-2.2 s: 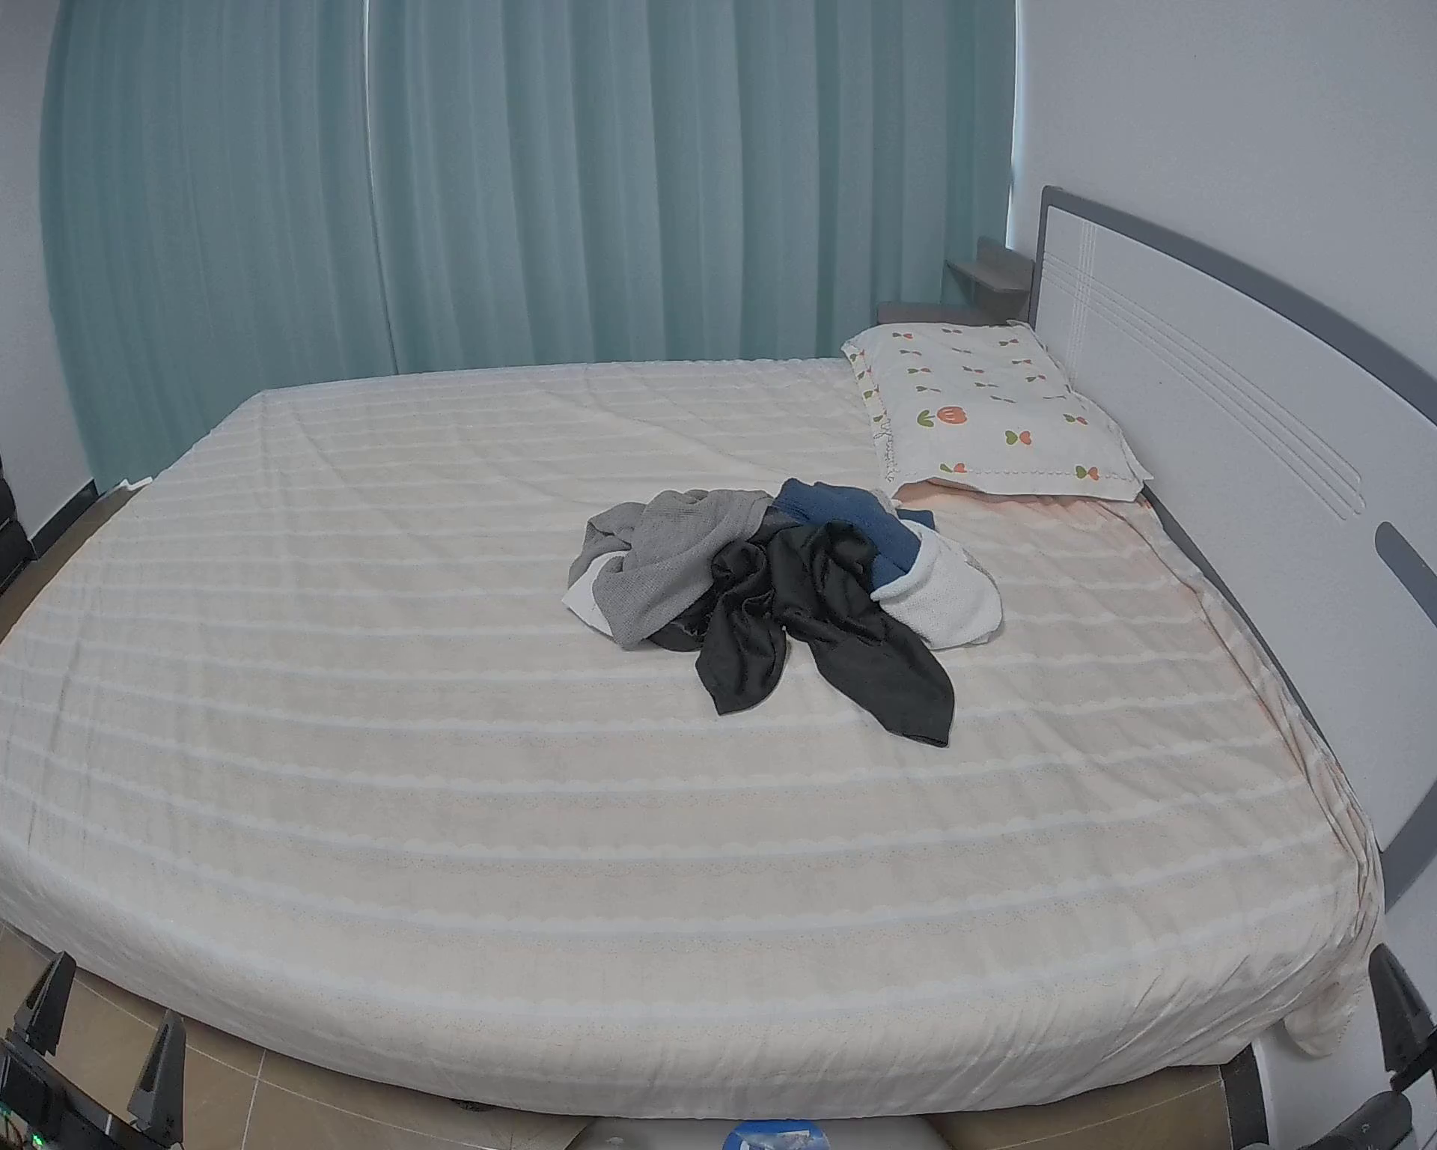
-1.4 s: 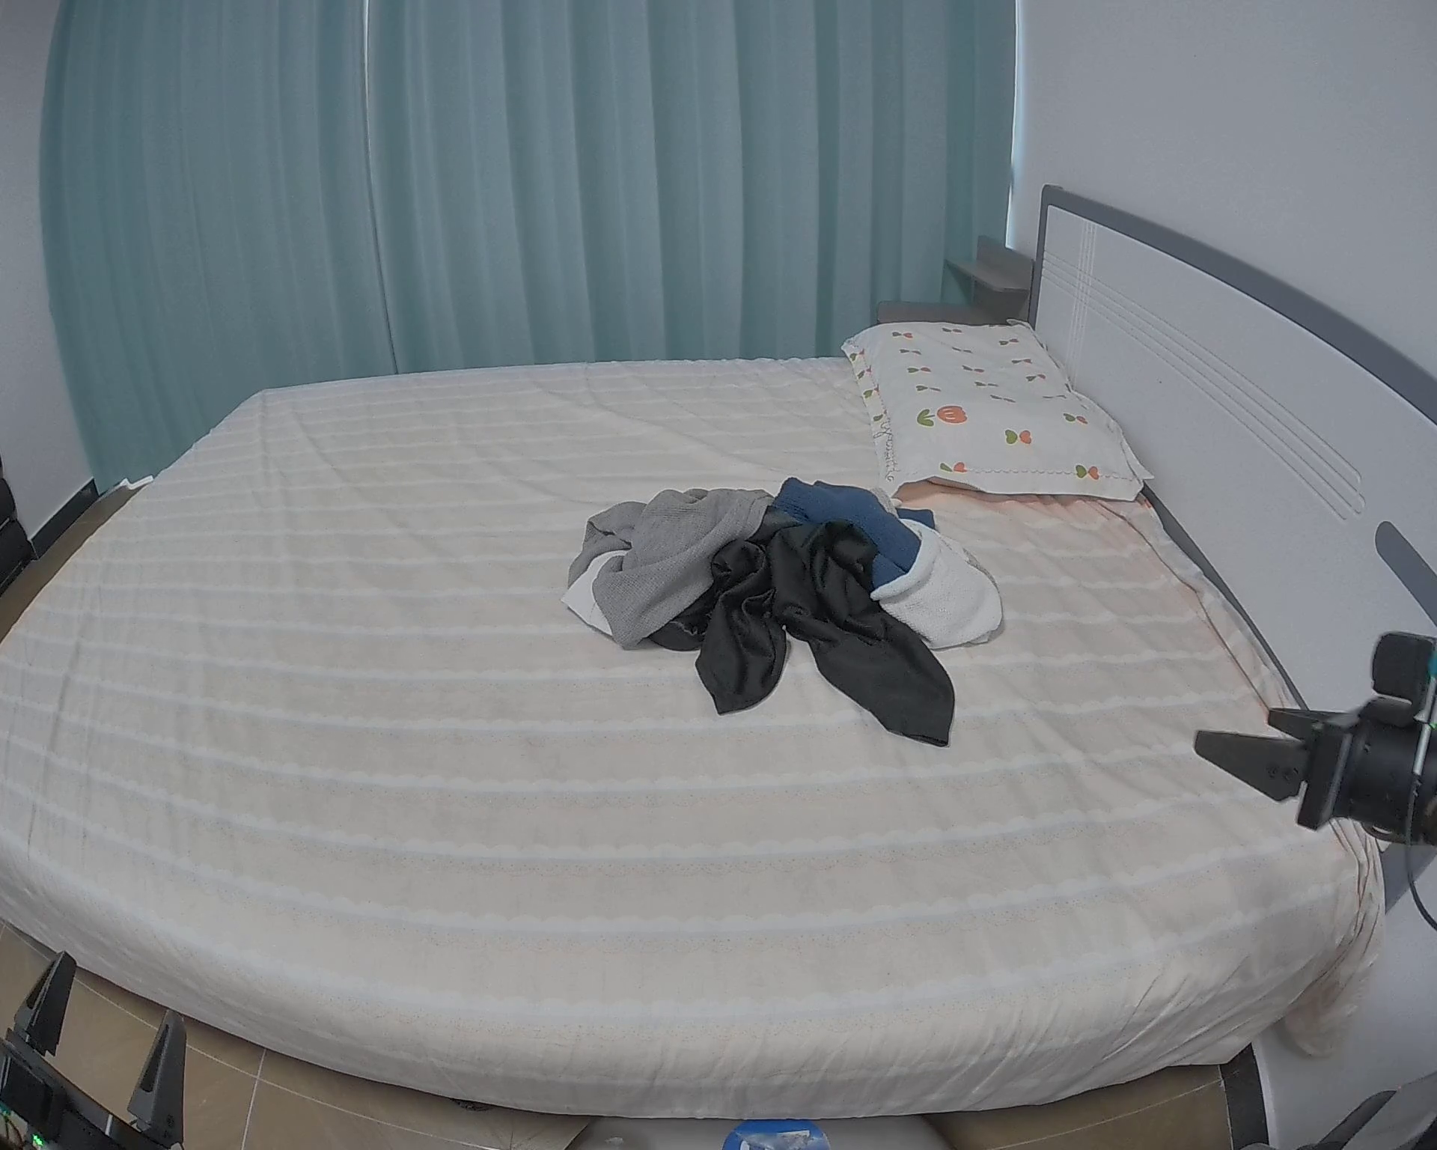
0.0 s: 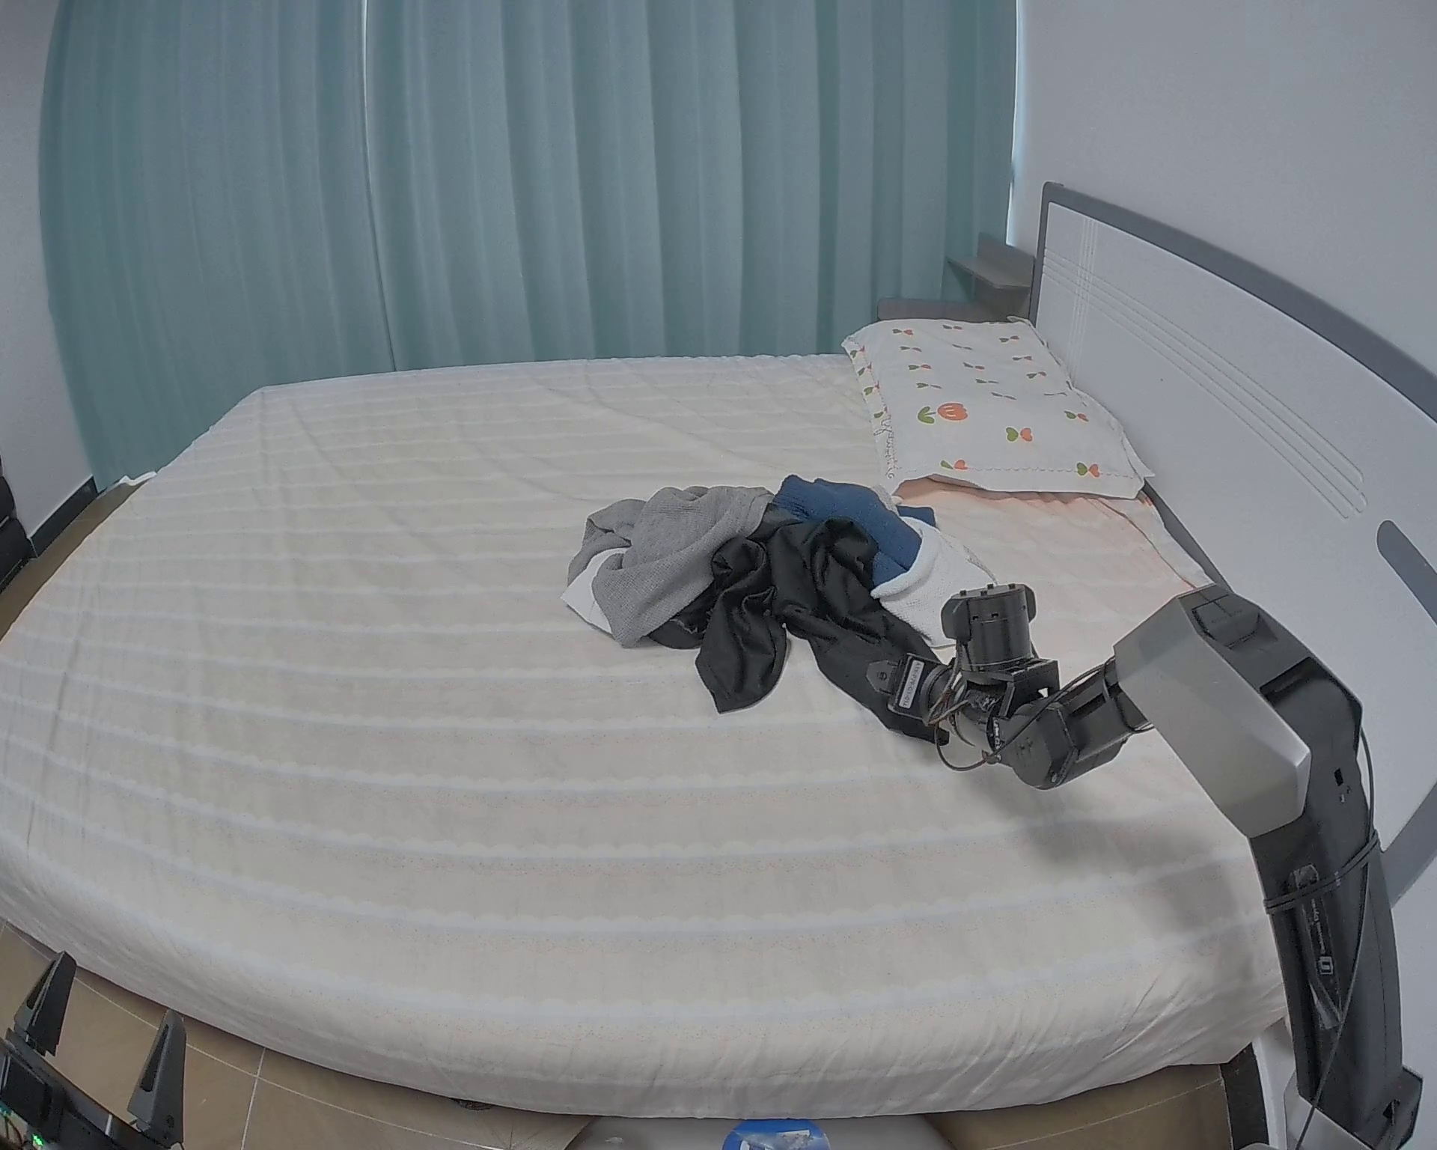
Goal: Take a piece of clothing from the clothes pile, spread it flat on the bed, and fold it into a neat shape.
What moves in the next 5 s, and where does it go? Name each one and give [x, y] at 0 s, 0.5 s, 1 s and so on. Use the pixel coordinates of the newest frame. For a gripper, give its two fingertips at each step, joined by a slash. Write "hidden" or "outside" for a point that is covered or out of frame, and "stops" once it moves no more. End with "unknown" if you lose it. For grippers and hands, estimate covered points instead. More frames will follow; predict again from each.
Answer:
black T-shirt: [815, 620] [814, 618] [813, 615] [815, 620] [842, 656] [856, 675] [869, 677] [884, 662] [900, 649] [917, 637] [930, 634]
robot's left gripper: [73, 958]/[175, 1015] [73, 958]/[175, 1015] [73, 958]/[175, 1015] [73, 958]/[175, 1015] [73, 958]/[174, 1015] [41, 924]/[137, 988] [88, 781]/[187, 855] [341, 720]/[461, 755] [648, 746]/[783, 755] [677, 757]/[803, 747] [668, 747]/[785, 728]
robot's right gripper: [880, 660]/[962, 685] [876, 698]/[953, 715] [916, 699]/[922, 700] [931, 727]/[937, 729] [996, 720]/[1002, 722] [1000, 660]/[1005, 662] [1021, 619]/[1025, 622] [1005, 533]/[1010, 537] [967, 427]/[973, 431] [1021, 382]/[1025, 388] [1097, 295]/[1100, 302]

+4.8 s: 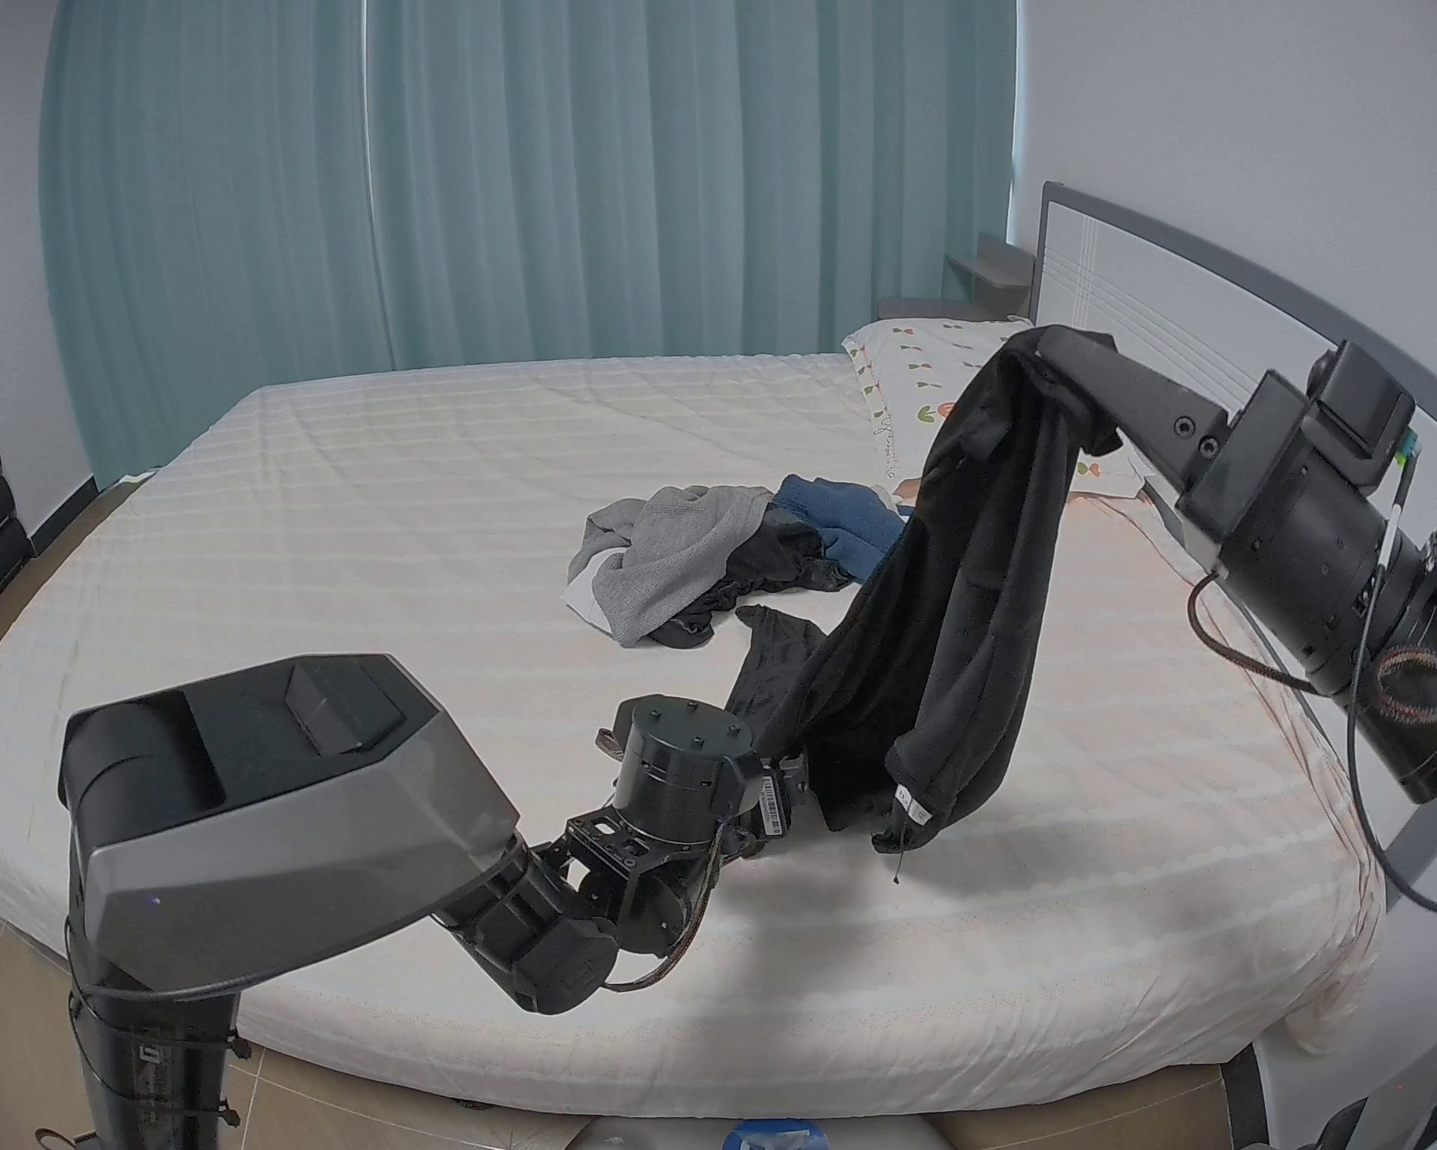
black T-shirt: [927, 629] [934, 642] [927, 678] [880, 701] [813, 743] [806, 741] [792, 734] [800, 721] [813, 710] stops
robot's left gripper: [669, 761]/[791, 749] [672, 741]/[771, 710] [698, 708]/[705, 705] [605, 596]/[612, 591] [558, 675]/[564, 669] [554, 707]/[559, 701] [524, 689]/[529, 684] [513, 679]/[518, 673] [510, 677]/[515, 672] [502, 667]/[508, 661] [492, 657]/[498, 651]
robot's right gripper: [1071, 317]/[1074, 324] [1099, 301]/[1102, 308] [1085, 372]/[1089, 378] [1051, 400]/[1055, 405] [1043, 526]/[1047, 530] [1042, 552]/[1046, 555] [1030, 565]/[1034, 569] [1031, 539]/[1036, 542] [1045, 526]/[1049, 530] [1035, 512]/[1039, 516] [1030, 504]/[1034, 509]

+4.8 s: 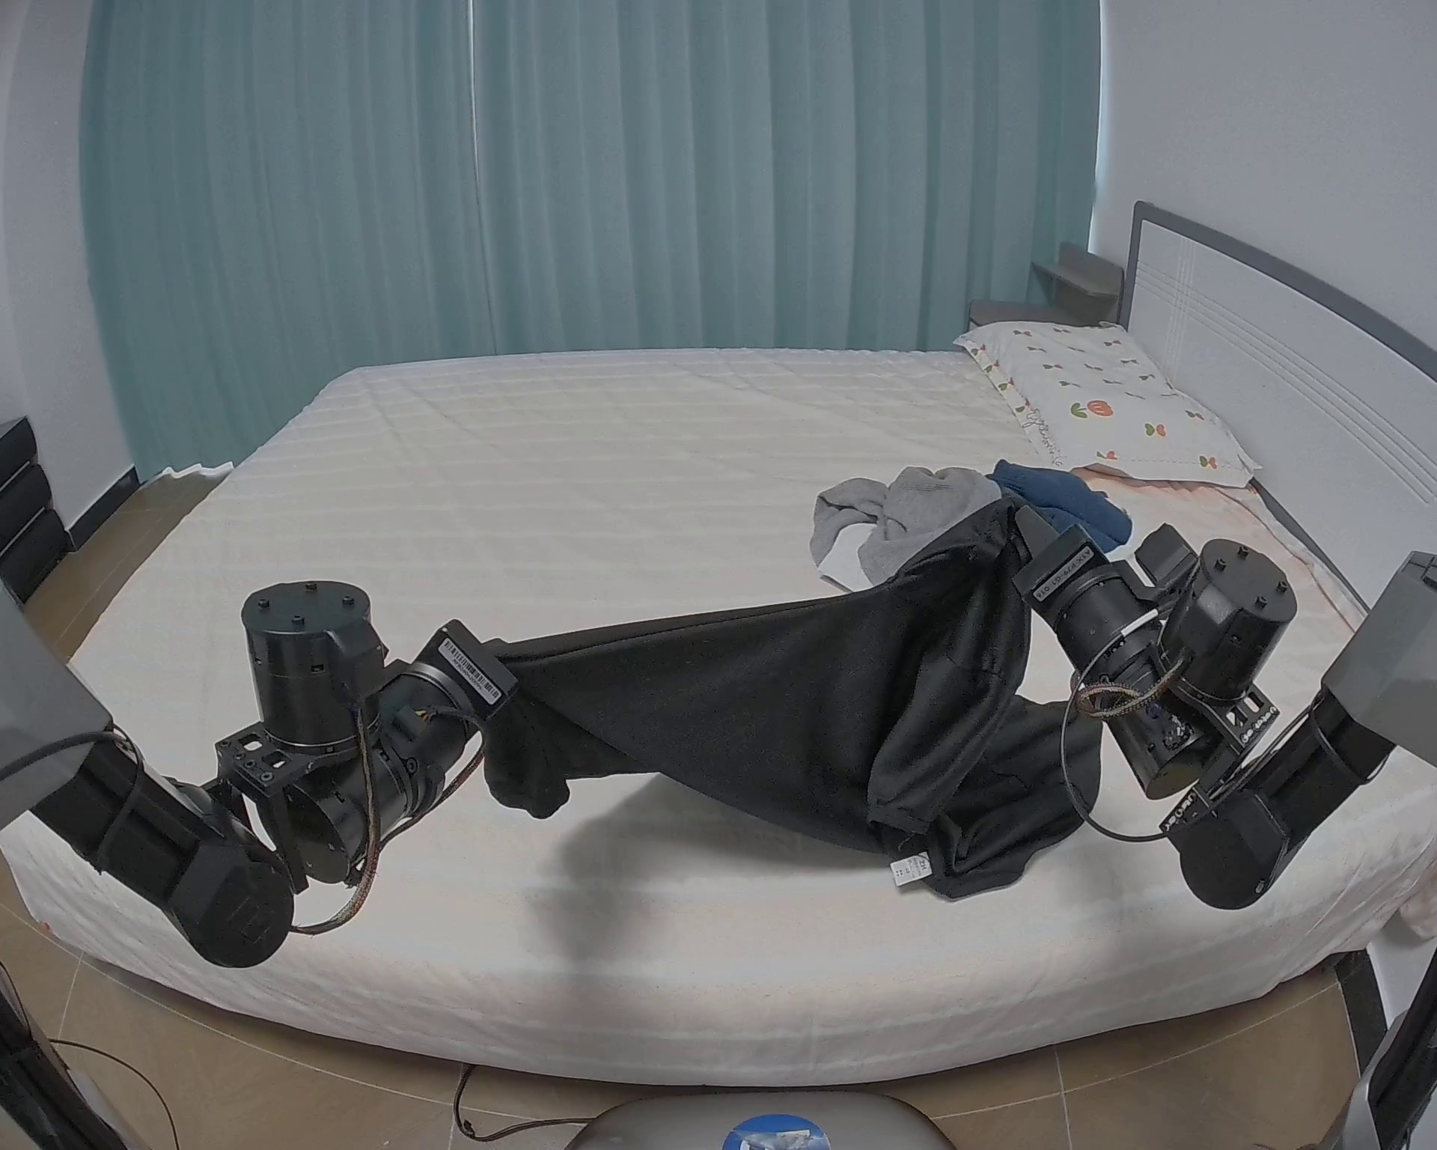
black T-shirt: [820, 707] [822, 712] [822, 716] [831, 730] [854, 727] [877, 594] [873, 559] [832, 664] [807, 765] [800, 820] [796, 836]
robot's left gripper: [495, 658]/[500, 652] [491, 656]/[496, 650] [486, 655]/[491, 649] [517, 660]/[522, 654] [531, 674]/[537, 669] [489, 576]/[496, 570] [485, 444]/[491, 436] [556, 551]/[561, 545] [590, 608]/[595, 603] [584, 688]/[630, 637] [532, 759]/[599, 698]
robot's right gripper: [1032, 507]/[1036, 511] [1030, 501]/[1035, 506] [1030, 501]/[1034, 506] [1037, 554]/[1041, 558] [1134, 547]/[1138, 551] [1275, 281]/[1278, 288] [1268, 113]/[1272, 121] [1111, 282]/[1117, 287] [1021, 459]/[1026, 463] [968, 561]/[1021, 593] [986, 634]/[1058, 671]

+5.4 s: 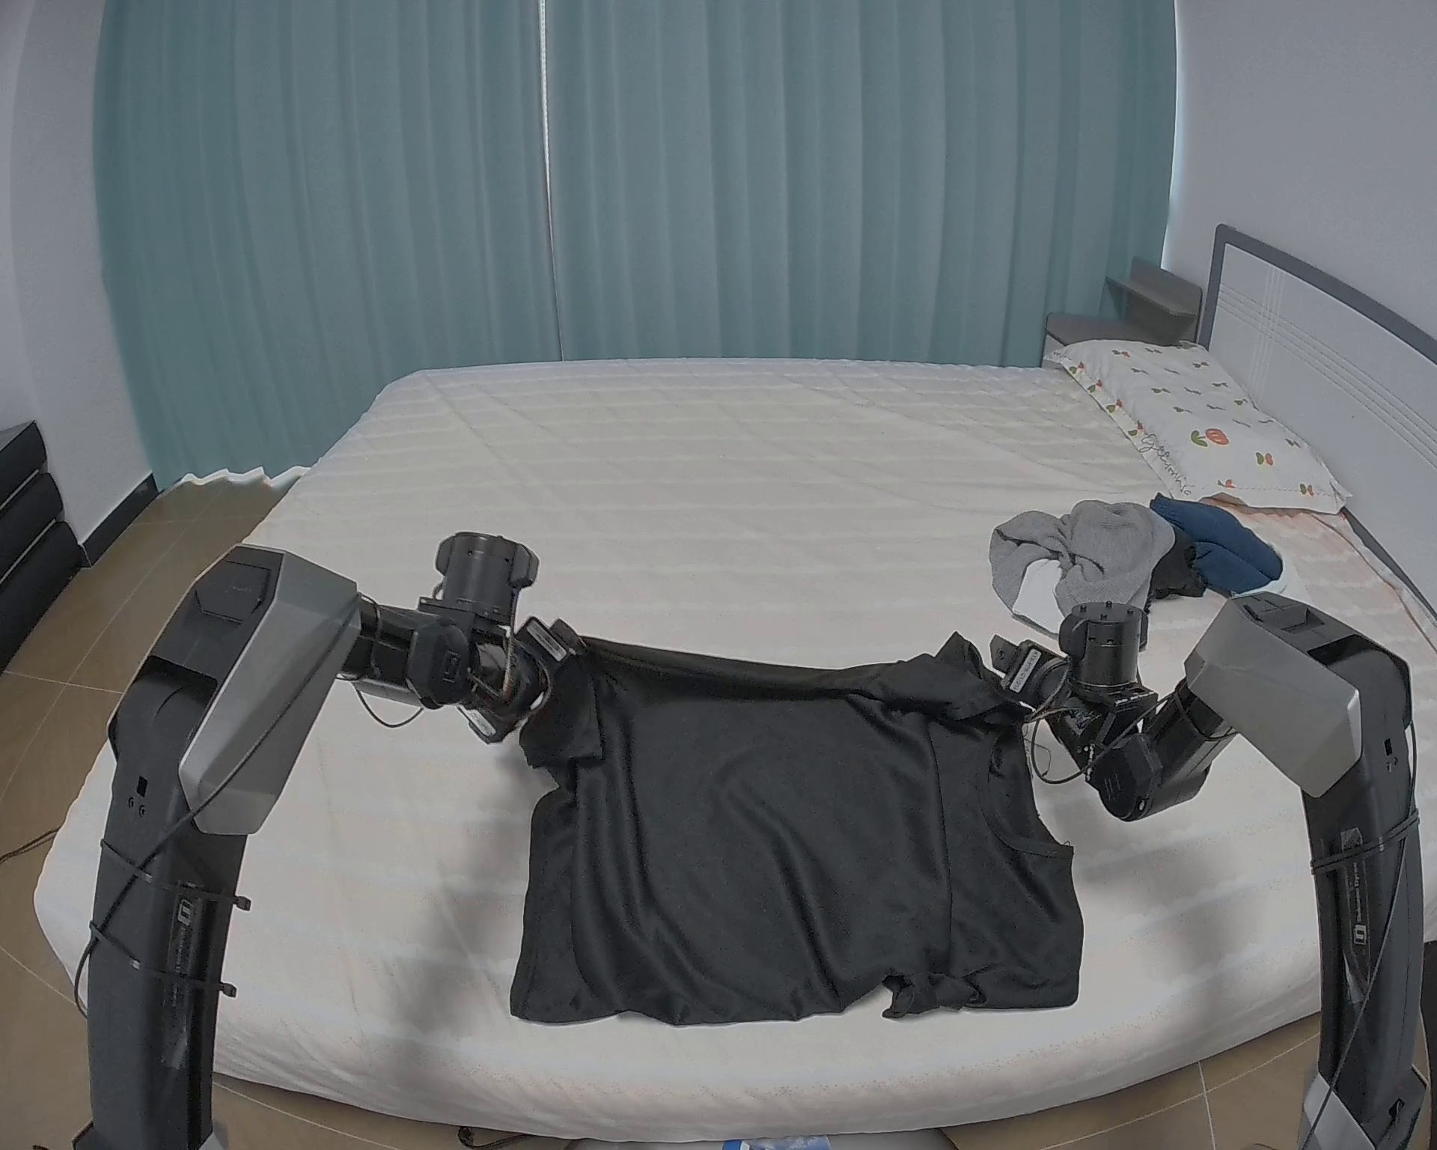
black T-shirt: [795, 836] [795, 836] [795, 836] [792, 807] [790, 777] [790, 777] [789, 777] [782, 775] stops
robot's left gripper: [513, 722]/[573, 651] [470, 686]/[516, 607] [464, 784]/[521, 706] [493, 882]/[558, 805] [507, 915]/[579, 844] [518, 927]/[597, 865] [525, 885]/[529, 882] [461, 832]/[465, 829] [424, 806]/[428, 802] stops
robot's right gripper: [1003, 633]/[1075, 672] [1006, 630]/[1076, 673] [1013, 735]/[1082, 776] [1038, 835]/[1097, 876] [1043, 839]/[1096, 883] [1030, 854]/[1082, 900] [1001, 841]/[1059, 880] [988, 837]/[1058, 864] [1018, 803]/[1083, 836] [1024, 796]/[1030, 800] [1025, 786]/[1050, 802]

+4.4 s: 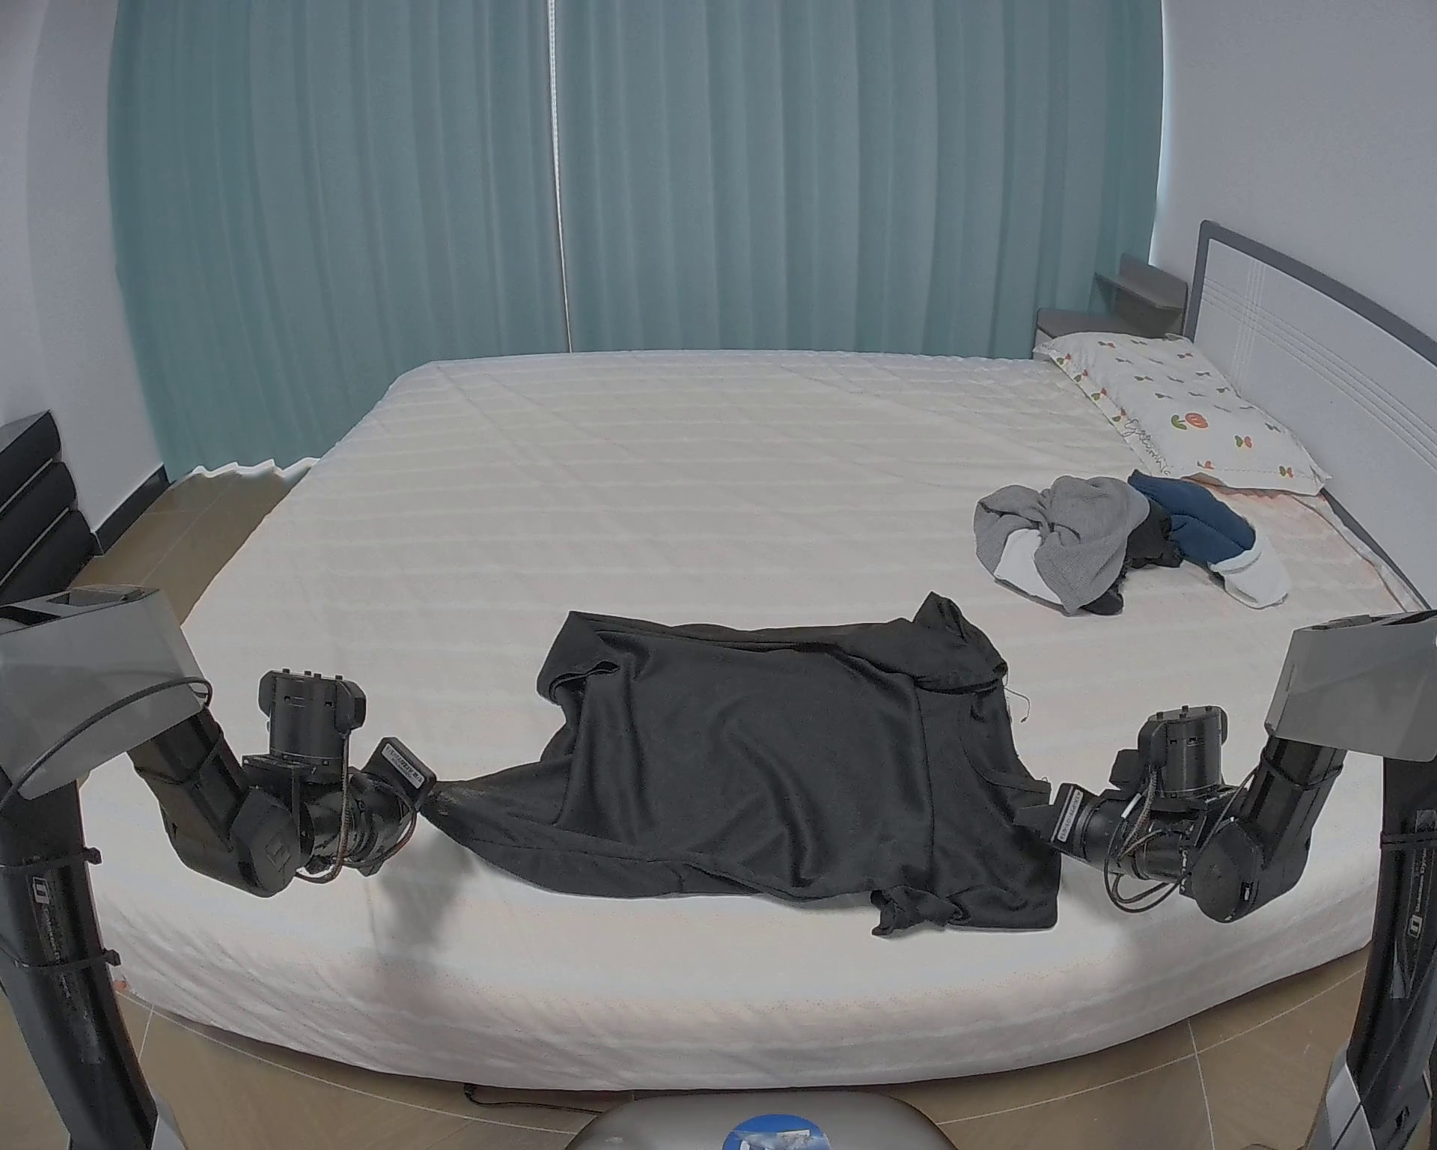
robot's left gripper: [425, 799]/[428, 795] [426, 798]/[429, 793] [432, 804]/[434, 800] [434, 806]/[436, 802] [434, 803]/[436, 799] [435, 806]/[438, 802] [435, 808]/[438, 804] [435, 808]/[438, 804] [435, 810]/[438, 806] [424, 833]/[427, 830] [424, 917]/[429, 915]
robot's right gripper: [1020, 806]/[1042, 817] [1033, 773]/[1038, 776] [996, 823]/[1059, 846] [1018, 757]/[1021, 760] [1015, 703]/[1018, 706] [982, 718]/[1032, 759] [1009, 781]/[1059, 815] [972, 837]/[1031, 857] [1017, 861]/[1021, 862] [1043, 841]/[1047, 842] [1097, 855]/[1100, 856]

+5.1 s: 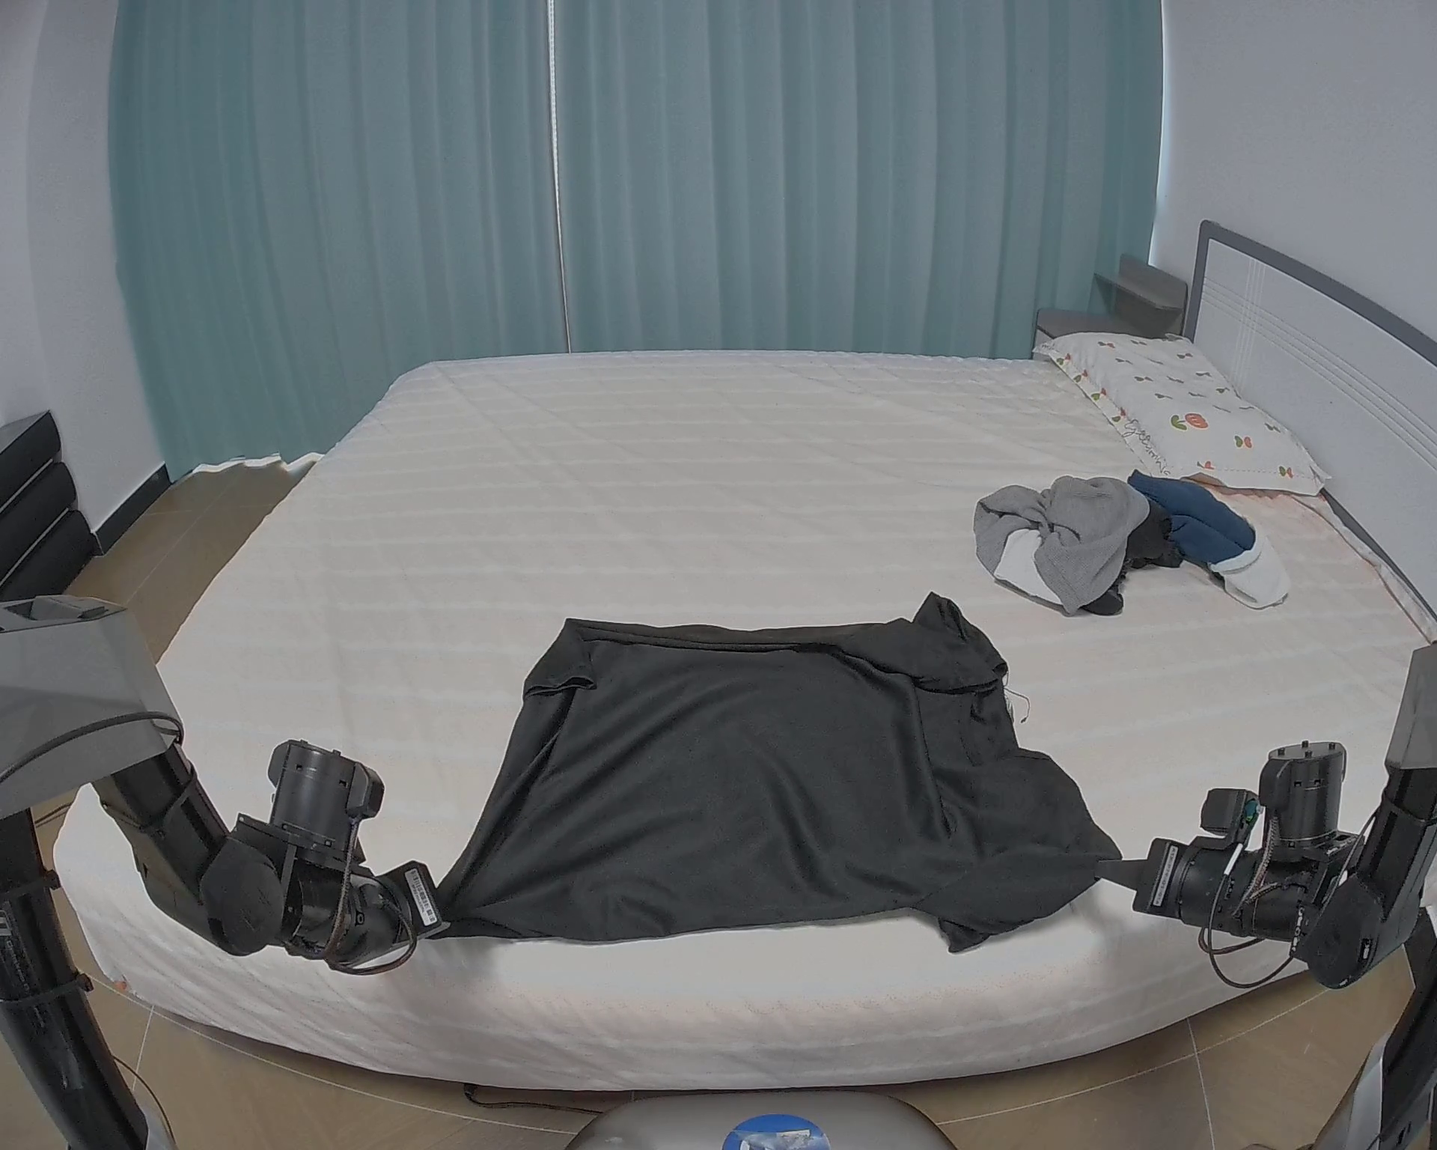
black T-shirt: [779, 784] [785, 802] [790, 820] [785, 828] [784, 831] [784, 833] [784, 854] [784, 876] stops
robot's left gripper: [426, 925]/[431, 923] [413, 991]/[419, 990] [420, 1007]/[425, 1006] [421, 1002]/[427, 1001] [376, 1001]/[477, 989] [388, 942]/[479, 901] [411, 908]/[493, 850] [437, 859]/[507, 786] [486, 765]/[551, 692] [527, 775]/[592, 710] [475, 690]/[516, 613]
robot's right gripper: [1102, 858]/[1106, 859] [1141, 894]/[1145, 895] [1152, 925]/[1156, 925] [1121, 928]/[1151, 931] [1073, 825]/[1145, 849] [1051, 739]/[1112, 786] [1055, 711]/[1097, 779] [1055, 728]/[1089, 802] [1048, 737]/[1083, 810] [1041, 743]/[1076, 812] [1039, 752]/[1074, 819]

